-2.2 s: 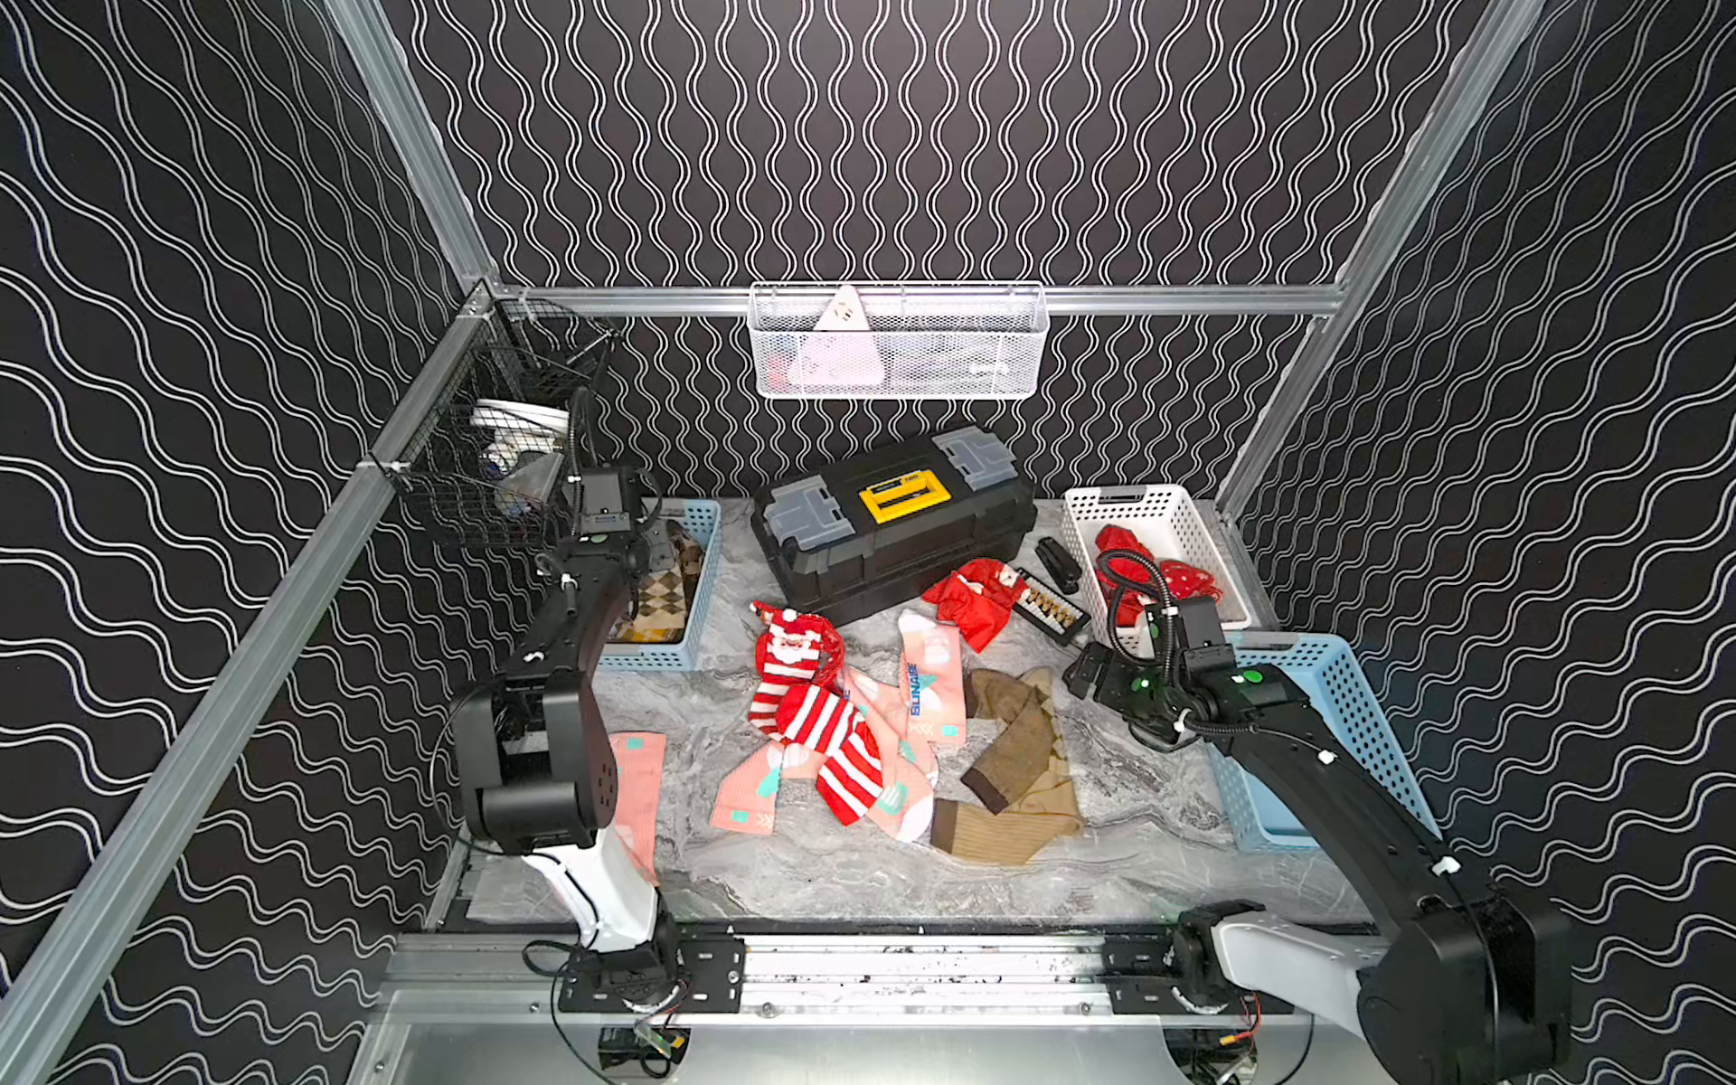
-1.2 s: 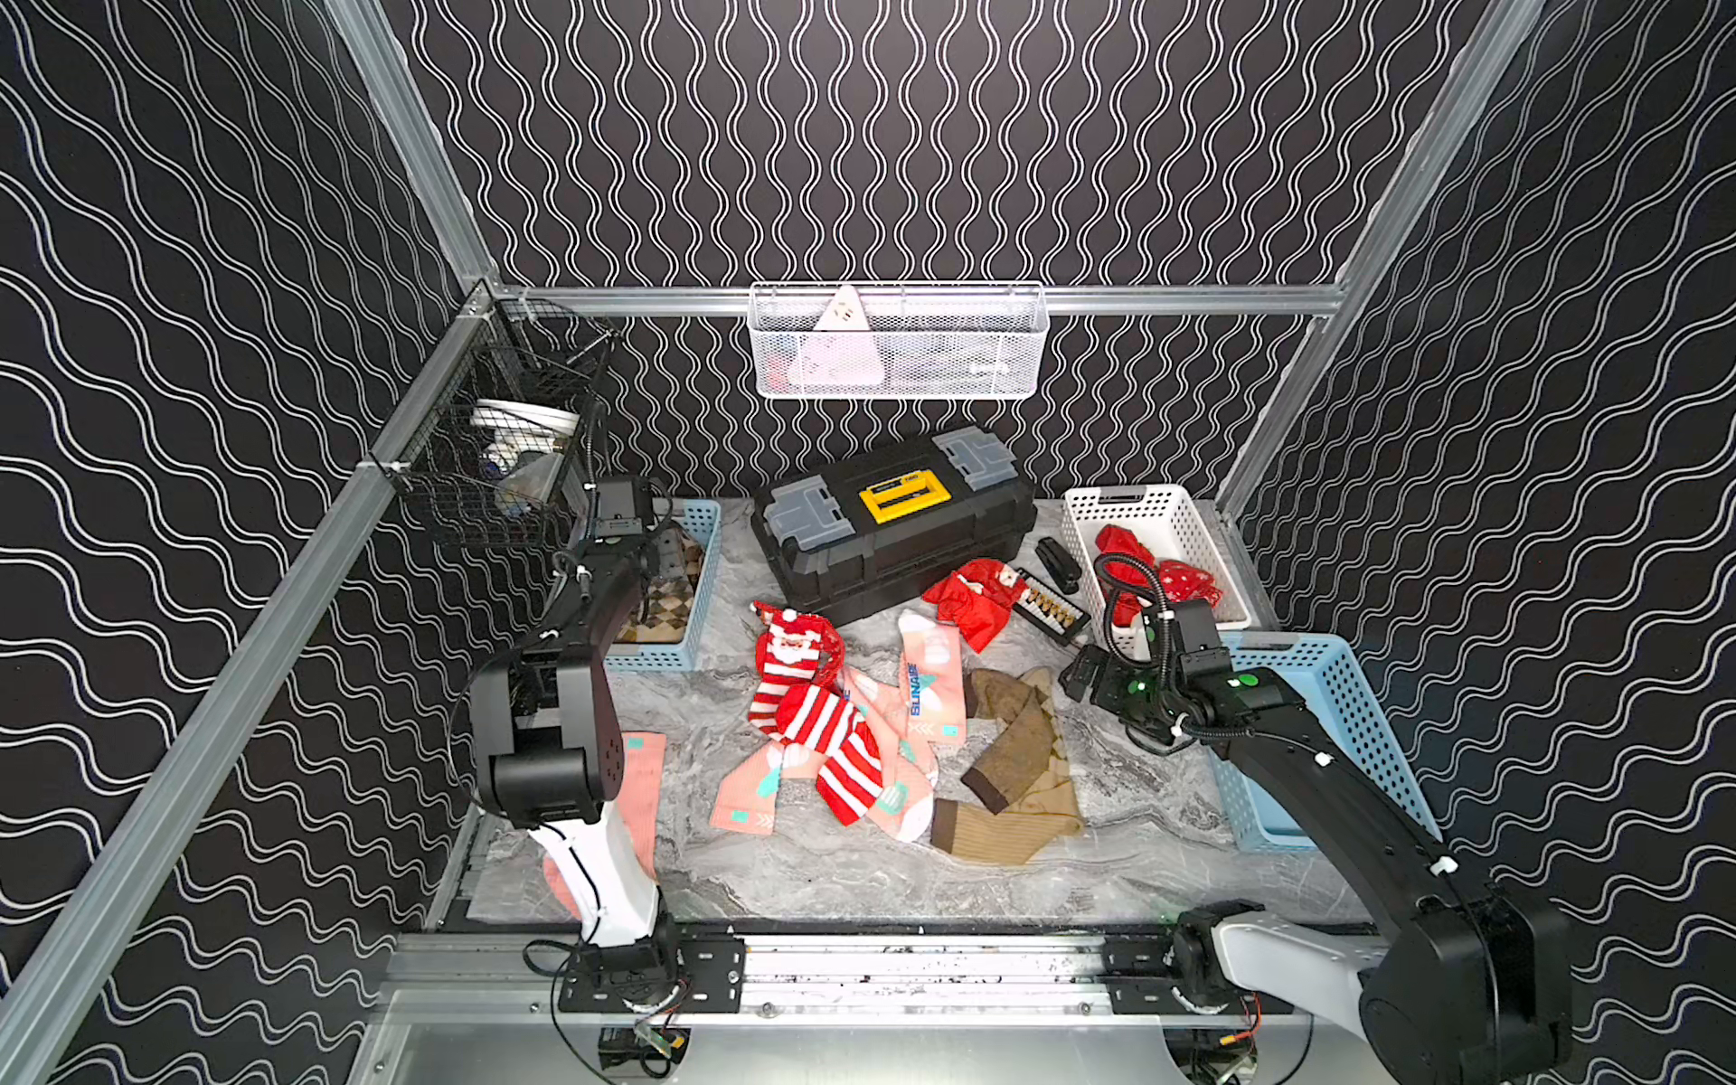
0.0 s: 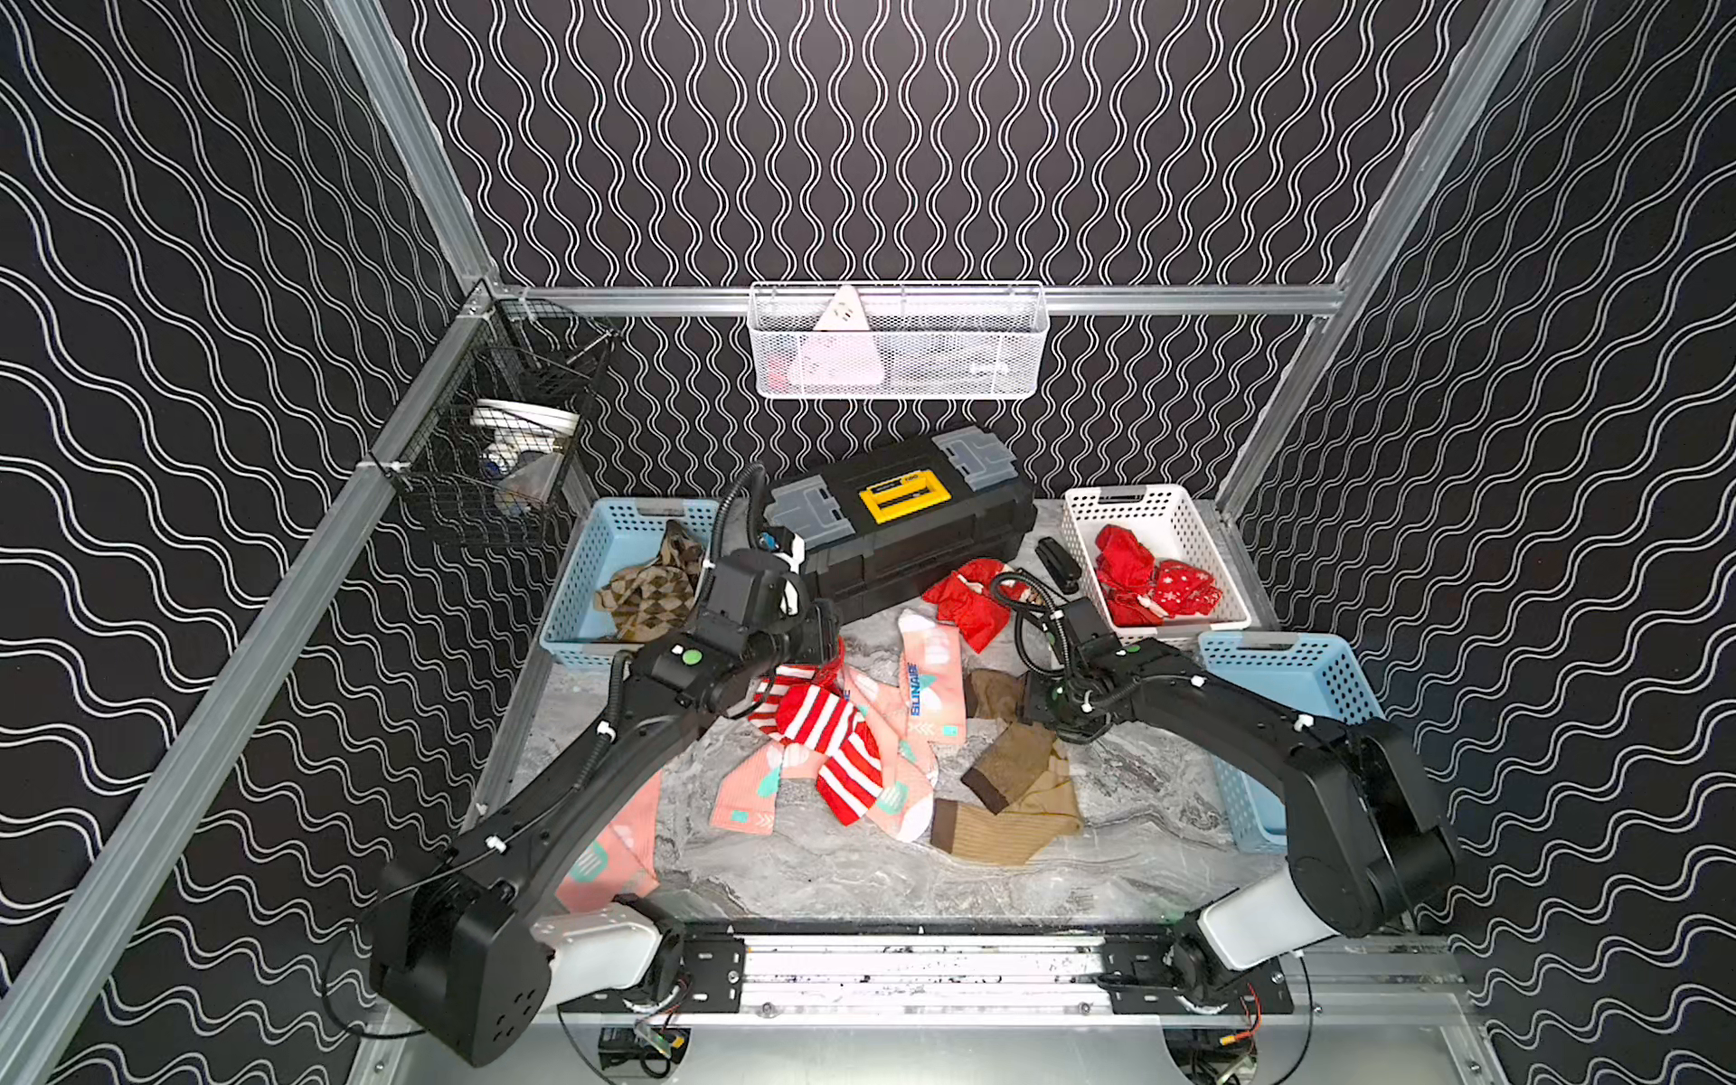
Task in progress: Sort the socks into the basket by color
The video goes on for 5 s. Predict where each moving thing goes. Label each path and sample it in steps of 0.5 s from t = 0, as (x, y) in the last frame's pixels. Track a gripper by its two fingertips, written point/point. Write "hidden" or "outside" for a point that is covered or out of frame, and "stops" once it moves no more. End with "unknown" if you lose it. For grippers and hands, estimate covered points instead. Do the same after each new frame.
plain brown sock: (1009, 738) (1009, 738) (1005, 727) (1004, 717) (1006, 721) (1000, 728) (991, 734) (898, 686) (768, 605) (673, 570) (673, 572)
robot's left gripper: (799, 615)/(841, 616) (826, 670)/(867, 674) (858, 697)/(900, 707) (937, 732)/(979, 758) (976, 722)/(1020, 757) (992, 725)/(1006, 737) (991, 721)/(993, 723) (919, 663)/(921, 664) (762, 580)/(765, 580) (657, 540)/(659, 539) (644, 552)/(647, 552)
robot's right gripper: (1018, 710)/(1057, 720) (1029, 713)/(1031, 714) (1025, 696)/(1028, 696) (1012, 691)/(1015, 692) (1001, 697)/(1003, 698) (991, 708)/(993, 709) (973, 692)/(997, 703) (983, 662)/(1034, 678) (981, 681)/(1036, 696) (975, 692)/(1030, 706) (970, 699)/(1025, 714)

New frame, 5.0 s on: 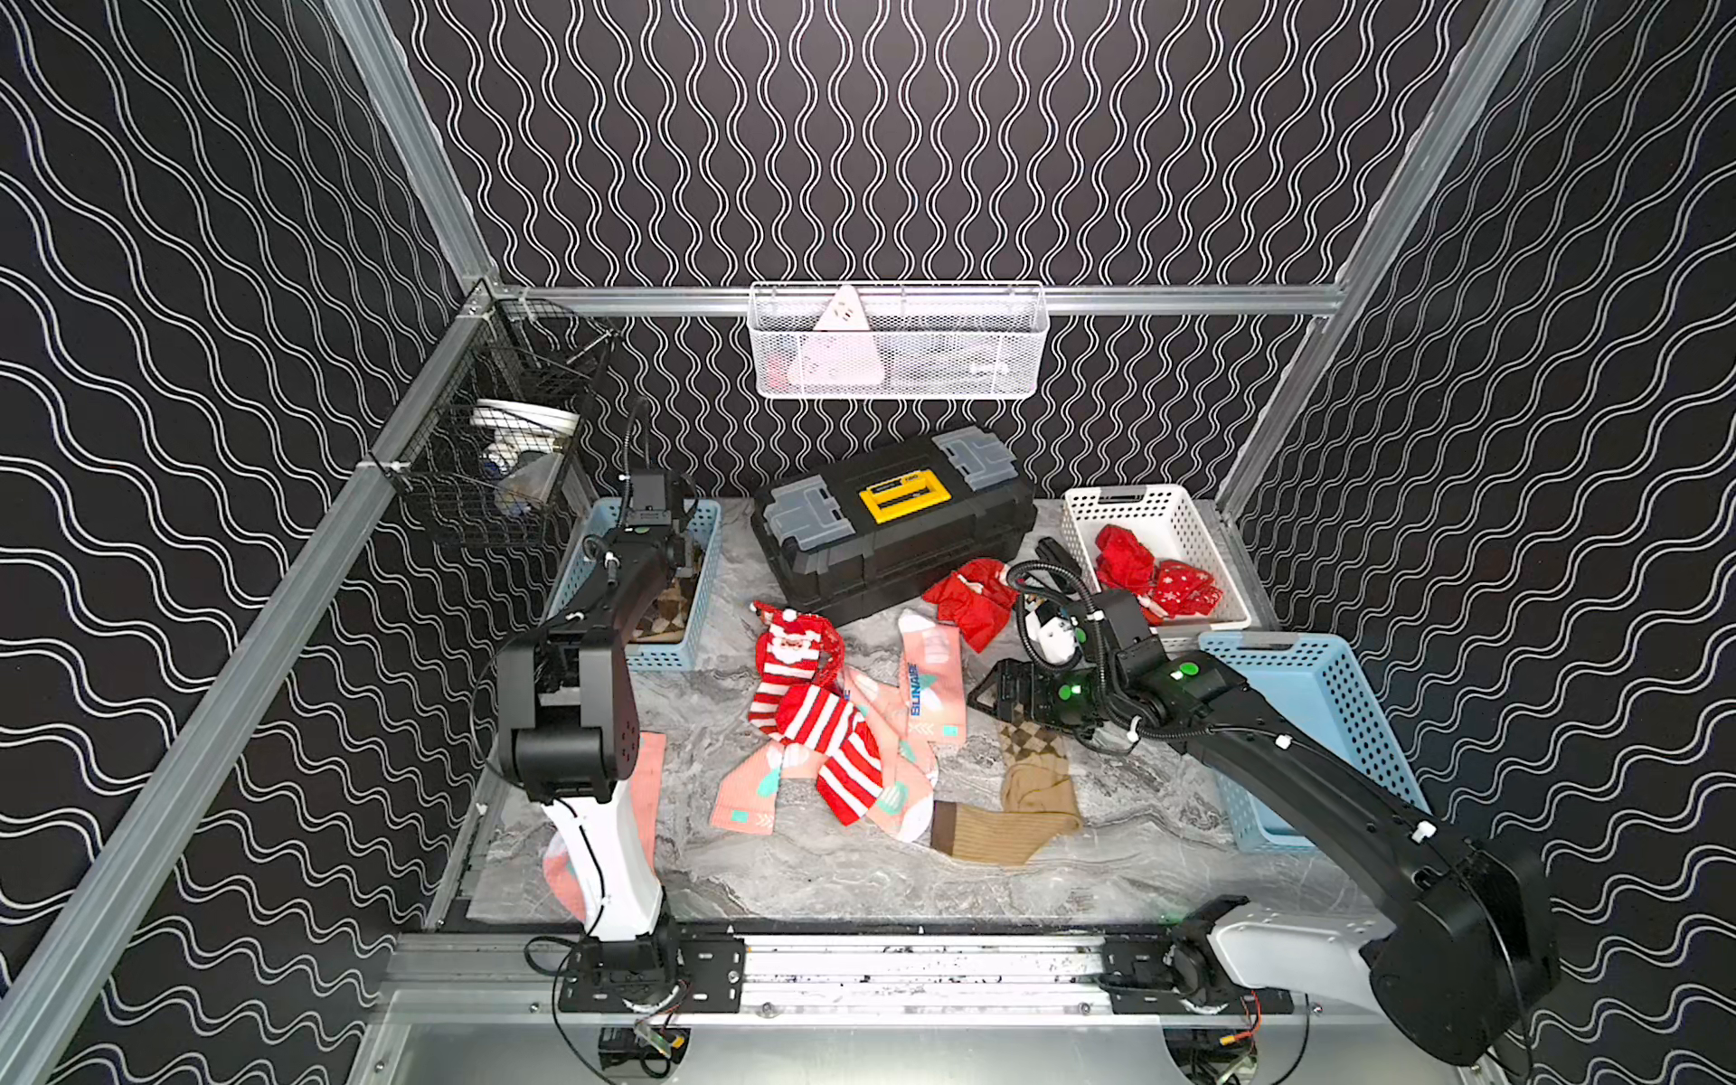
light blue basket: (632, 580) (632, 580) (665, 570) (697, 564) stops
black toolbox: (892, 521) (892, 521) (909, 529) (925, 542) stops
red sock: (976, 599) (976, 599) (982, 610) (1001, 629) stops
robot's left gripper: (644, 552)/(647, 552) (662, 578)/(668, 579) (640, 567)/(677, 569) (649, 562)/(687, 561) (672, 585)/(683, 584) (660, 580)/(697, 576) (652, 581)/(693, 572) (653, 585)/(695, 574) (724, 576)/(769, 570) (768, 626)/(815, 627) (737, 657)/(785, 655)
robot's right gripper: (970, 699)/(1025, 714) (971, 710)/(1026, 724) (971, 703)/(1027, 717) (971, 702)/(1027, 716) (973, 707)/(1029, 721) (972, 708)/(1026, 723) (972, 711)/(1027, 726) (966, 700)/(1020, 714) (970, 703)/(1025, 715) (925, 734)/(966, 728) (844, 763)/(884, 745)

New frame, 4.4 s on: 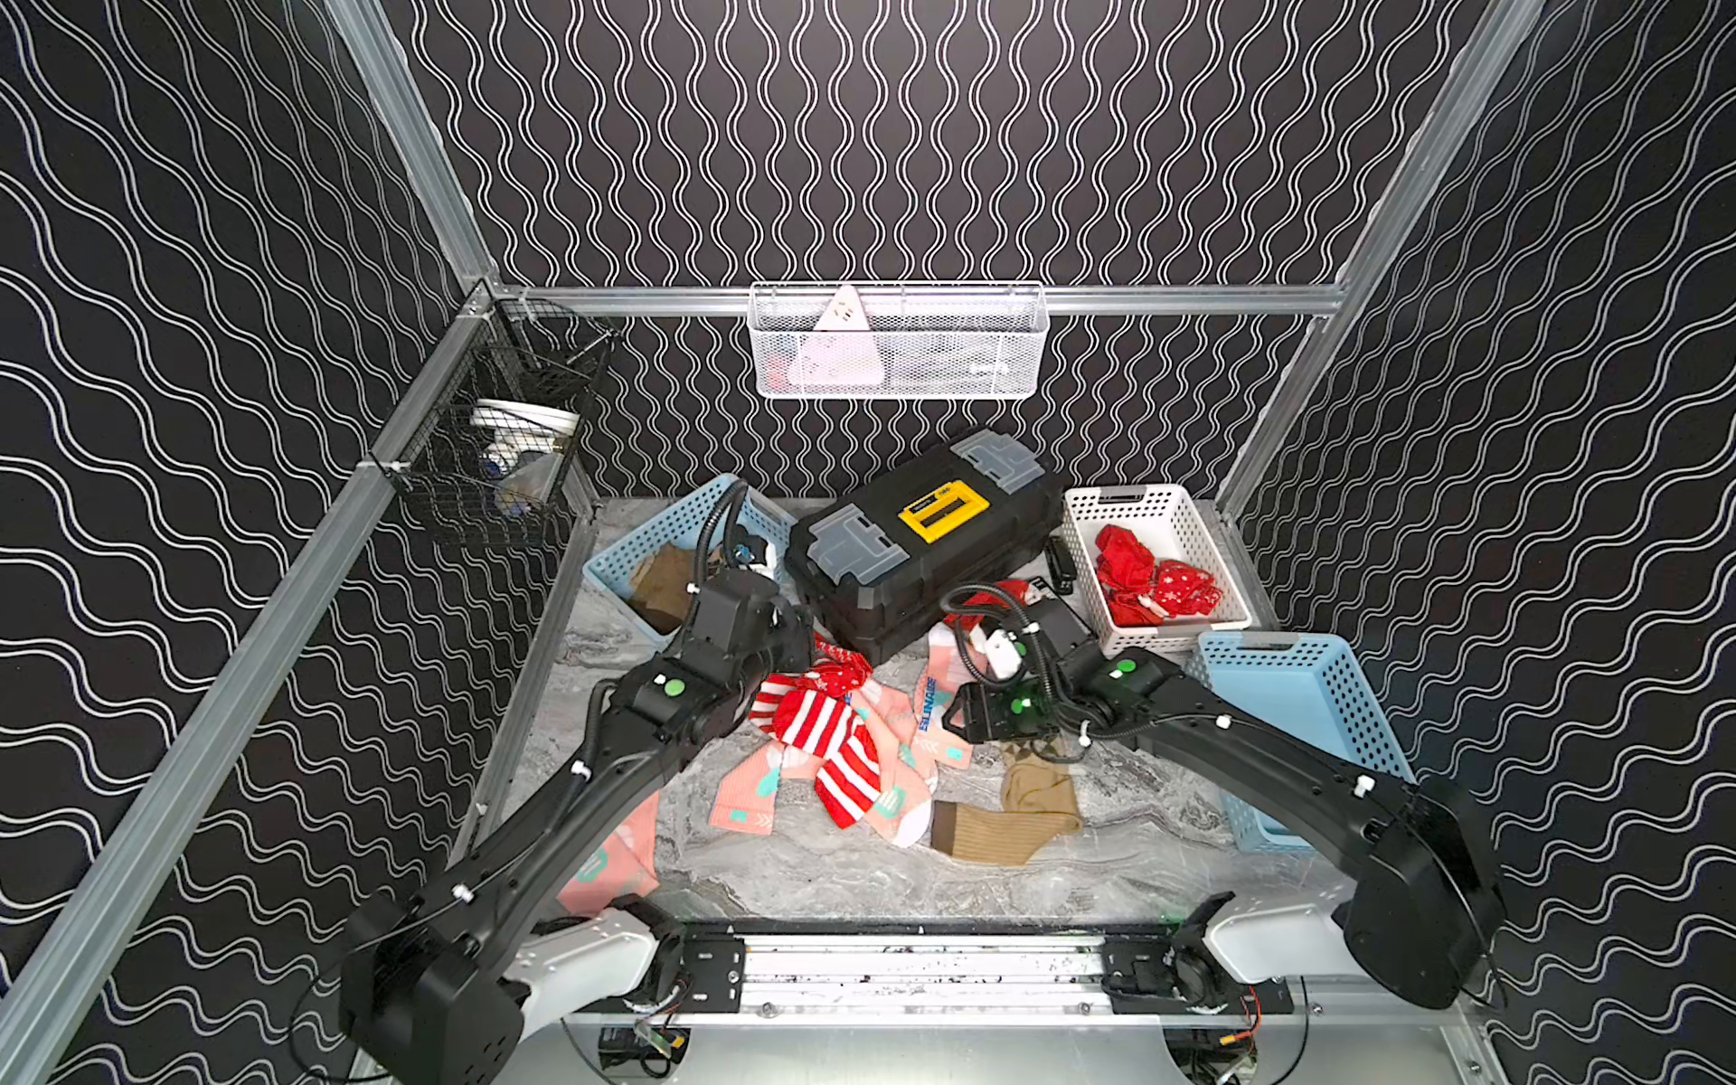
red and white striped sock: (833, 749) (833, 749) (834, 747) (852, 726) (947, 616) (1095, 532) (1126, 557) (1142, 573) stops
robot's left gripper: (766, 615)/(812, 615) (741, 653)/(789, 651) (726, 671)/(774, 668) (736, 670)/(783, 667) (763, 669)/(808, 668) (785, 678)/(829, 679) (788, 683)/(832, 685) (791, 687)/(836, 688) (797, 693)/(843, 696) stops
robot's right gripper: (943, 723)/(984, 721) (851, 764)/(889, 747) (849, 756)/(869, 746) (874, 734)/(877, 733) (988, 616)/(991, 616) (1119, 512)/(1122, 513) (1157, 533)/(1159, 534) (1161, 570)/(1163, 570) (1143, 532)/(1193, 550) (1050, 568)/(1104, 583) (994, 638)/(1044, 645)

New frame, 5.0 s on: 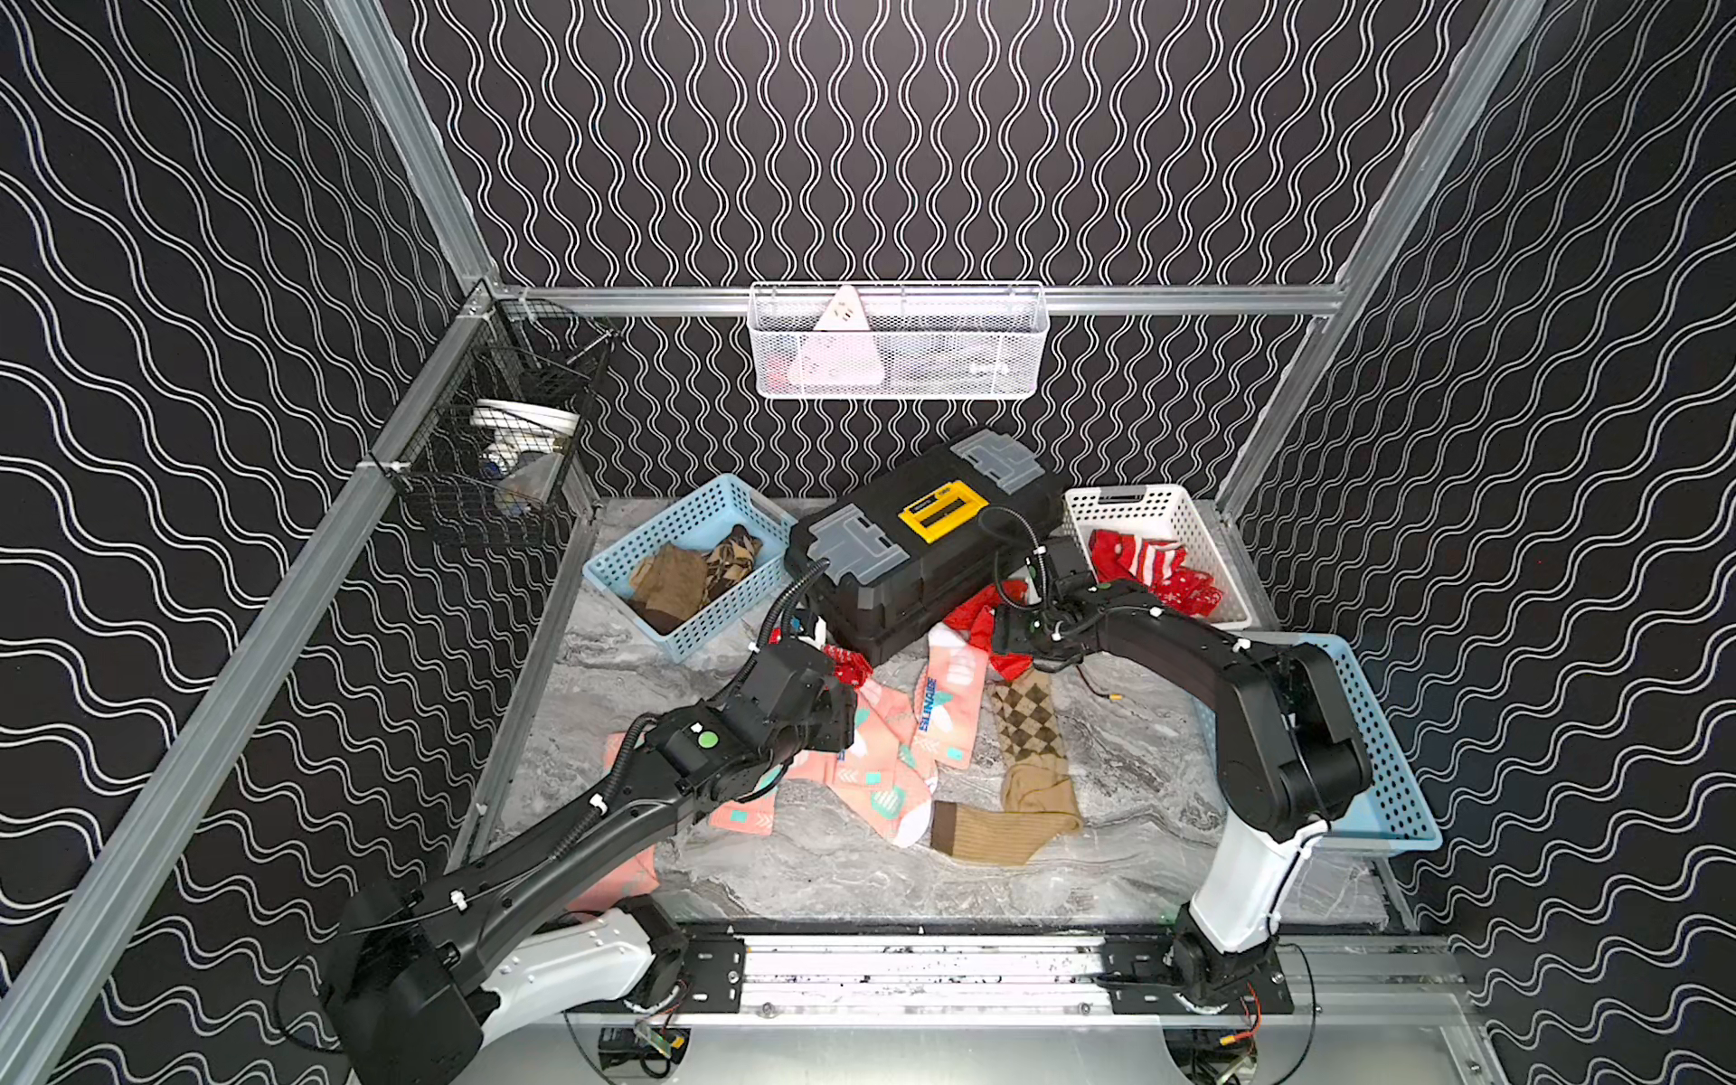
red sock: (1001, 629) (1006, 607) (1011, 585) (1083, 532) (1124, 552) (1129, 570) (1131, 573) (1132, 576) (1134, 578) hidden hidden
robot's left gripper: (810, 695)/(857, 699) (809, 697)/(856, 701) (810, 697)/(857, 702) (810, 697)/(857, 702) (810, 696)/(857, 701) (813, 694)/(863, 699) (815, 691)/(870, 697) (816, 693)/(873, 700) (808, 704)/(868, 708) (784, 694)/(837, 692) (770, 673)/(812, 664)
robot's right gripper: (994, 638)/(1044, 645) (1013, 626)/(1016, 626) (1025, 593)/(1027, 593) (1108, 526)/(1111, 526) (1155, 538)/(1158, 539) (1140, 586)/(1143, 587) (1132, 591)/(1140, 594) (1116, 575)/(1158, 594) (1098, 548)/(1156, 577) (1027, 570)/(1089, 589) (1015, 583)/(1077, 600)

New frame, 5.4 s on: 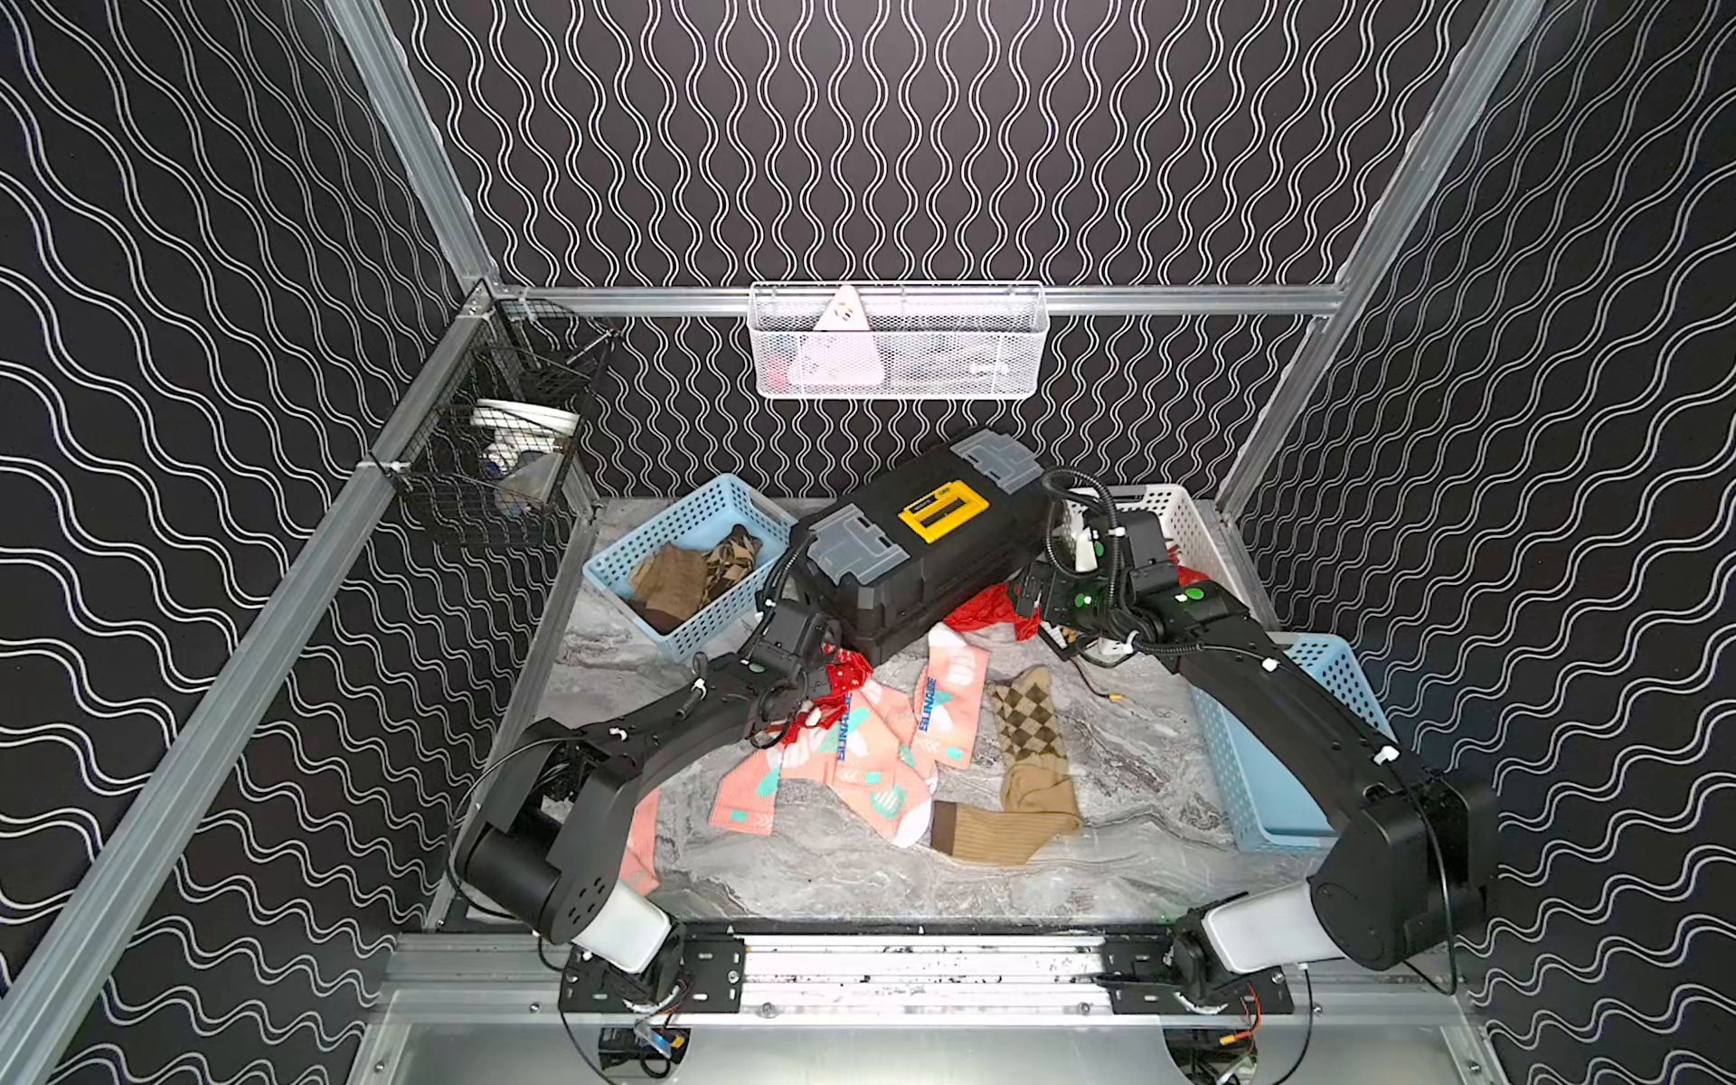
red and white striped sock: (816, 692) (816, 692) (816, 692) (816, 692) (823, 689) (848, 689) (866, 708) (888, 688) (981, 607) (1072, 582) (1150, 580)
robot's left gripper: (794, 669)/(798, 669) (776, 667)/(815, 656) (789, 672)/(808, 667) (795, 658)/(797, 657) (823, 660)/(826, 659) (867, 670)/(869, 670) (879, 669)/(882, 670) (887, 660)/(895, 663) (856, 653)/(897, 665) (846, 664)/(888, 673) (838, 675)/(882, 683)
robot's right gripper: (1009, 588)/(1071, 604) (1003, 589)/(1065, 604) (999, 589)/(1061, 604) (994, 595)/(1055, 609) (958, 626)/(1013, 636) (895, 653)/(931, 659) (879, 669)/(893, 679) (888, 659)/(888, 660) (982, 578)/(983, 579) (1113, 485)/(1115, 486) (1144, 516)/(1146, 516)

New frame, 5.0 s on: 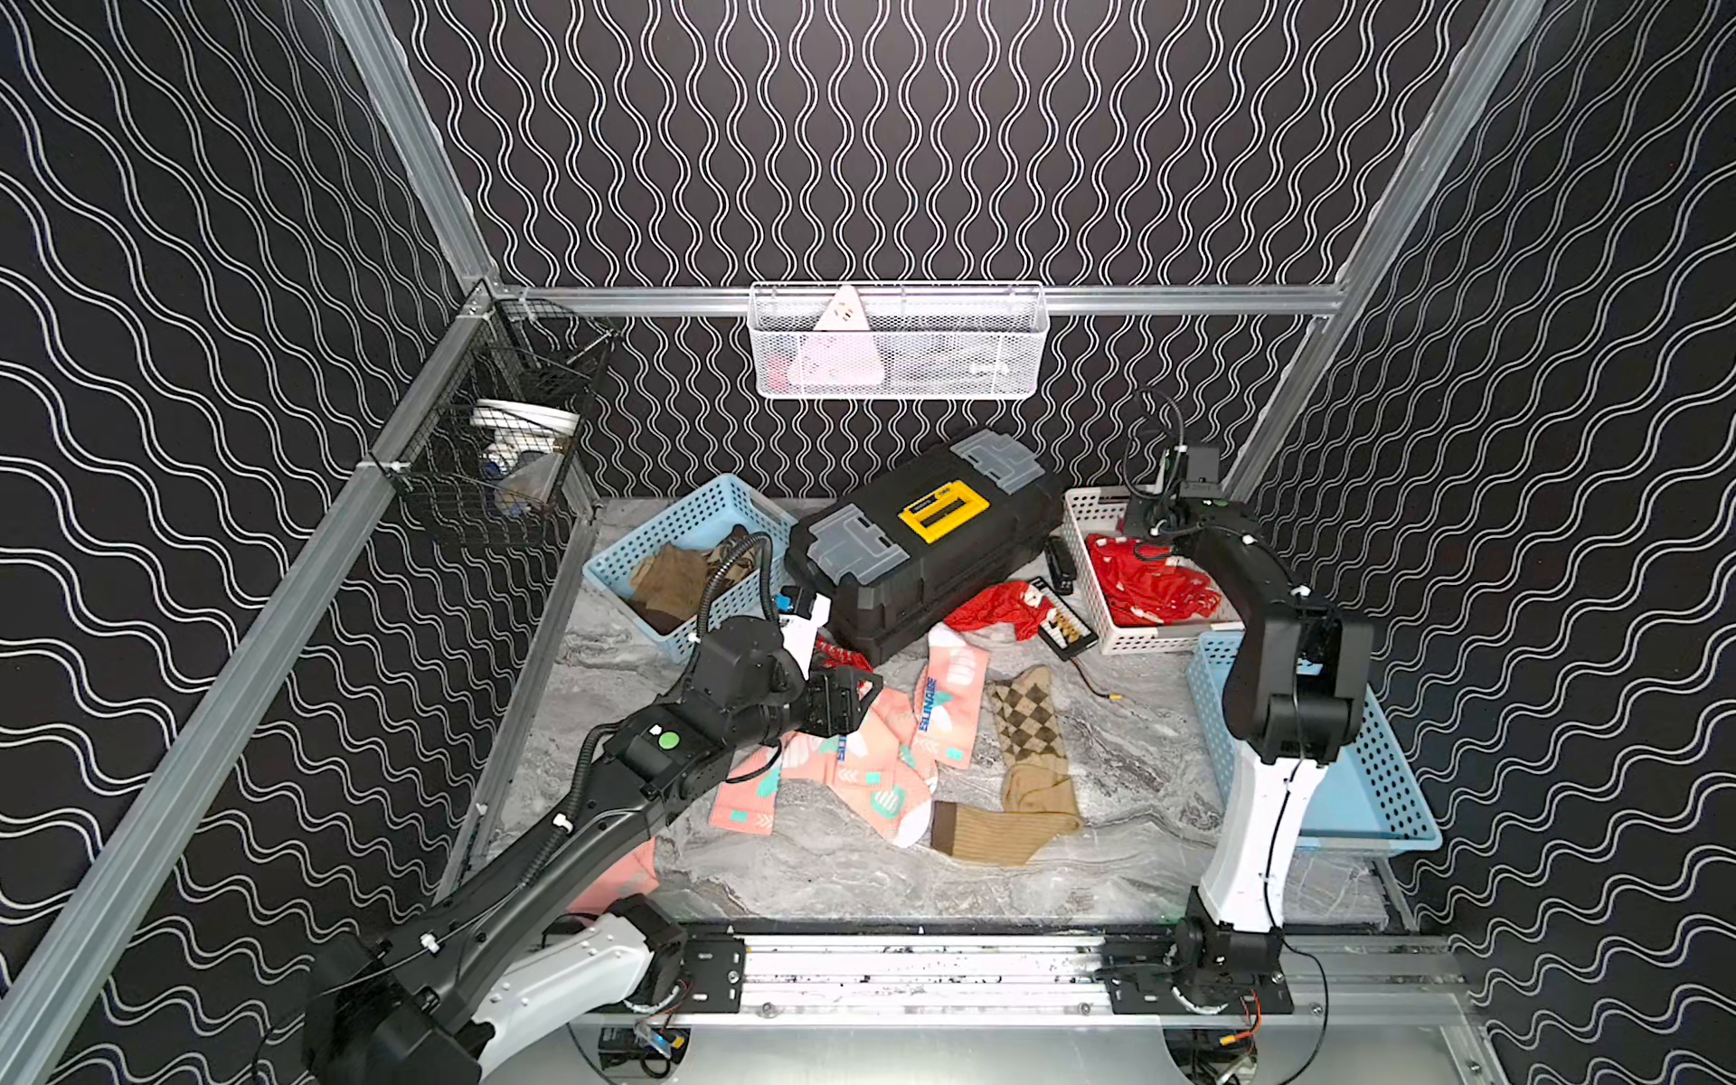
robot's left gripper: (838, 675)/(882, 683) (834, 679)/(879, 685) (826, 678)/(875, 683) (817, 683)/(869, 686) (806, 721)/(858, 719) (804, 717)/(851, 714) (827, 712)/(828, 712) (822, 695)/(824, 695) (798, 712)/(840, 713) (817, 689)/(820, 689) (816, 679)/(819, 679)
robot's right gripper: (1144, 516)/(1146, 516) (1129, 554)/(1131, 554) (1112, 548)/(1146, 559) (1101, 520)/(1158, 542) (1047, 541)/(1109, 560) (1016, 567)/(1079, 583) (1011, 576)/(1073, 591) (1005, 578)/(1067, 592) (1000, 581)/(1061, 595) (990, 593)/(1051, 605) (941, 645)/(994, 648)

